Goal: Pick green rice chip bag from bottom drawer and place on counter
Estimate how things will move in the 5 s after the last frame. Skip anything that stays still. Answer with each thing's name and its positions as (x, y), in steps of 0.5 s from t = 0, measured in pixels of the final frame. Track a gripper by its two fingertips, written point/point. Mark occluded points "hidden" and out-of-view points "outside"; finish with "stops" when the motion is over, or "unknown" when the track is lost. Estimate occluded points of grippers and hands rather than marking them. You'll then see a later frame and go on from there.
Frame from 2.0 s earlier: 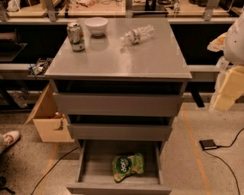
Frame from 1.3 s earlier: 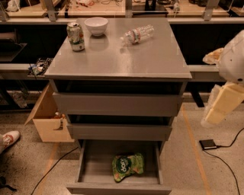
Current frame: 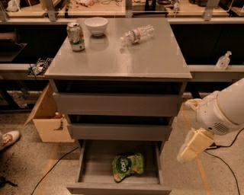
robot gripper: (185, 103)/(181, 160) (176, 123)/(167, 172) (164, 141)/(151, 182) (148, 153)/(133, 188) (144, 157)/(128, 189) (145, 157)/(130, 188) (147, 158)/(132, 187) (147, 157)/(132, 182) (147, 157)/(132, 178) (143, 157)/(129, 175) (139, 158)/(127, 172)

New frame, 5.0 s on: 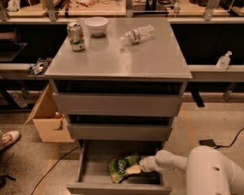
green rice chip bag: (124, 167) (121, 169) (121, 168) (122, 167) (121, 165) (121, 163) (122, 154) (124, 141) (126, 131) (128, 122) (130, 112)
robot gripper: (139, 158)/(127, 172) (136, 160)/(128, 170) (135, 161)/(129, 168) (134, 160)/(130, 166) (134, 158)/(131, 164) (134, 156)/(132, 161) (136, 149)/(134, 154) (140, 136)/(137, 143) (143, 126)/(140, 133) (145, 117)/(142, 124) (148, 107)/(145, 115)

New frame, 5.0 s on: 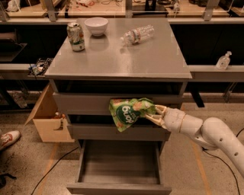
green rice chip bag: (130, 112) (130, 101) (128, 94) (128, 87) (134, 76) (138, 65) (138, 56) (134, 57) (132, 59) (129, 60) (131, 62)
robot gripper: (148, 107)/(145, 115) (149, 94)/(146, 102) (147, 86)/(144, 95) (147, 78)/(144, 87) (153, 61)/(150, 71) (156, 47)/(153, 57) (154, 35)/(152, 45) (146, 38)/(145, 48) (141, 40)/(140, 50) (137, 41)/(137, 51) (133, 33)/(137, 53)

